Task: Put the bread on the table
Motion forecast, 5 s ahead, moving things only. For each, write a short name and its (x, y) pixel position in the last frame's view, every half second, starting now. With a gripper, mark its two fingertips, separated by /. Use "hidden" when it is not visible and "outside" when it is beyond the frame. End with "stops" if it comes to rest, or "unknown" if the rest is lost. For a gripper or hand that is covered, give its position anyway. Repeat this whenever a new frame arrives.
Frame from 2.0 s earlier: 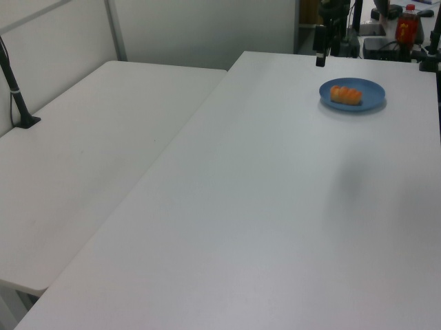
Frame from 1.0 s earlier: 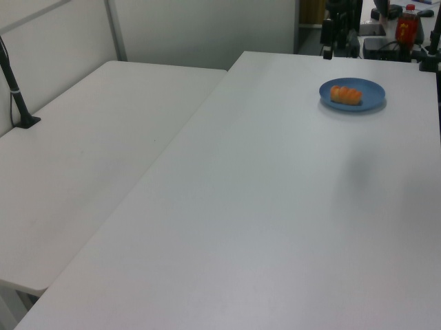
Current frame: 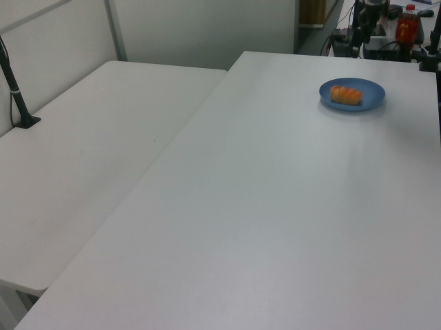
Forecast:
golden bread roll: (346, 96) (346, 96) (346, 96) (346, 96) (346, 96) (347, 94) (346, 92) (345, 85) (340, 78) (331, 71) (323, 71)
gripper: (365, 42)/(355, 55) (357, 70)/(348, 83) (352, 82)/(344, 95) (352, 87)/(344, 100) (352, 91)/(346, 101) (349, 95)/(347, 99) (349, 96)/(348, 98) (348, 90)/(347, 92) (347, 79)/(346, 81) (333, 74)/(332, 76) (326, 75)/(325, 77)

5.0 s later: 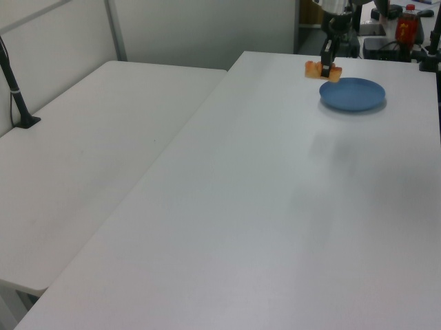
golden bread roll: (323, 72) (305, 94) (285, 118) (254, 158) (225, 205) (207, 231) (206, 242) (208, 238) (207, 240) stops
gripper: (326, 75)/(325, 77) (309, 97)/(309, 99) (288, 121)/(287, 123) (252, 161)/(252, 163) (228, 207)/(227, 210) (207, 236)/(206, 239) (209, 250)/(208, 253) (212, 241)/(202, 261) (213, 238)/(203, 262) (216, 241)/(206, 266) (213, 234)/(203, 259)

